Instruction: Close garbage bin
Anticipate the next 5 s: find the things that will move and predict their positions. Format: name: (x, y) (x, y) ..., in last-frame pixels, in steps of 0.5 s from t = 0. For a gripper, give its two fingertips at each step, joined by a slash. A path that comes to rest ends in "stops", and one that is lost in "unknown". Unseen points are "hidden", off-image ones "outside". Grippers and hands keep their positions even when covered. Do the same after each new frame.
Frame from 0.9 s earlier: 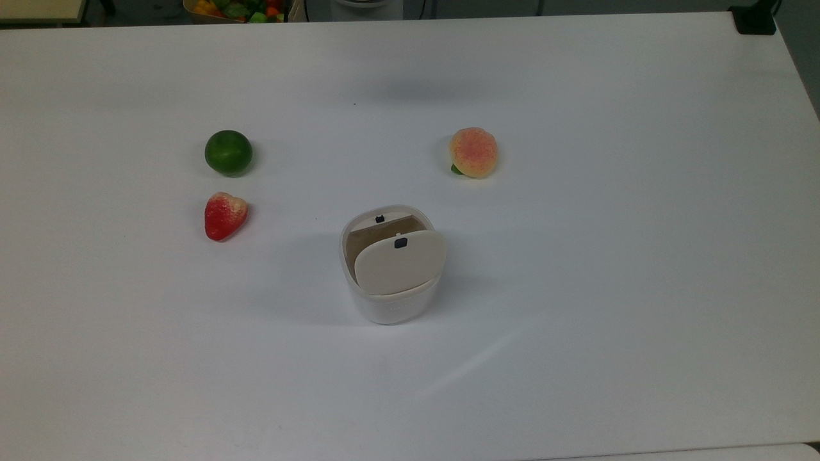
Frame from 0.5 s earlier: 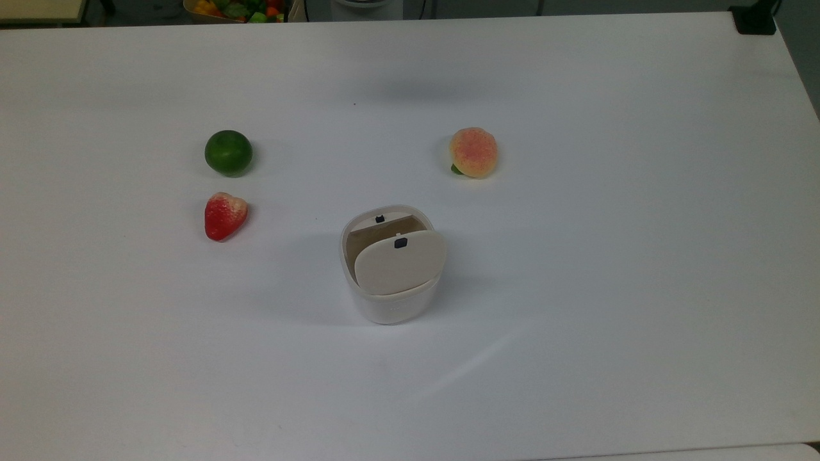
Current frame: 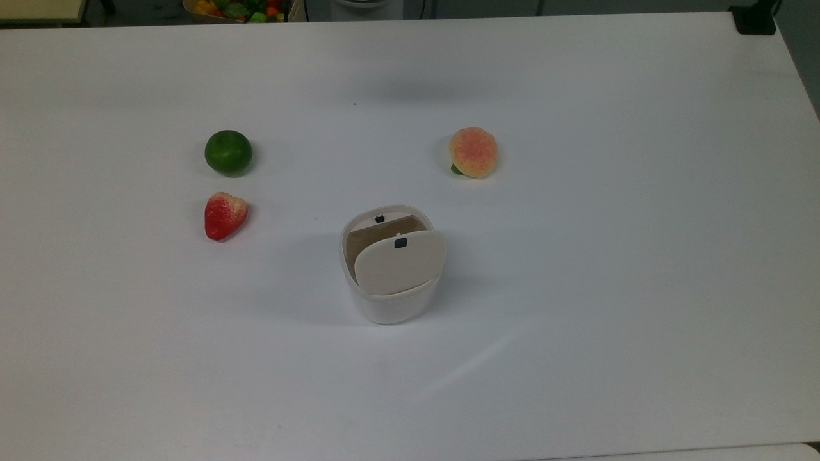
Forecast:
gripper: (293, 5)/outside (293, 6)/outside (307, 12)/(353, 7) (327, 16)/(331, 15) (333, 18)/(334, 18) (331, 42)/(331, 42) (336, 88)/(337, 88) (346, 127)/(347, 127) (382, 191)/(383, 191) (392, 248)/(393, 248) (393, 266)/(394, 266)

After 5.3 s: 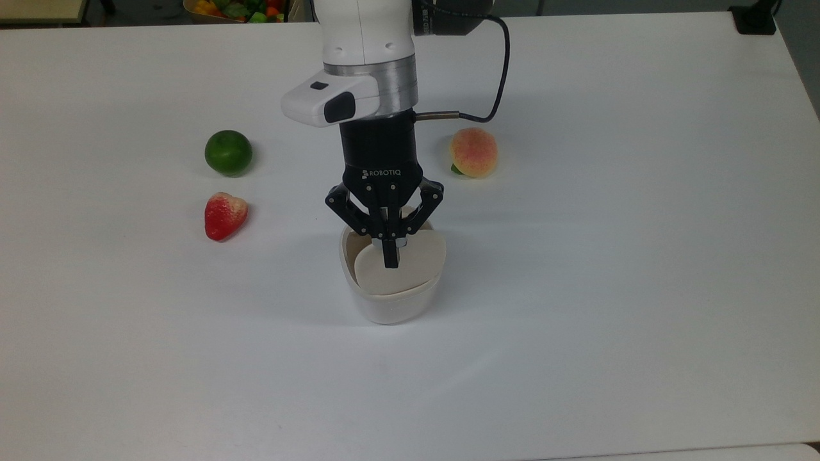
gripper: (393, 266)/(394, 266) (394, 232)/(394, 232) (390, 225)/(391, 225) (388, 221)/(388, 221) (387, 220)/(388, 220) (385, 221)/(386, 221) (385, 222)/(385, 222) (366, 208)/(367, 208) (345, 123)/(358, 122) (289, 17)/(360, 11) outside

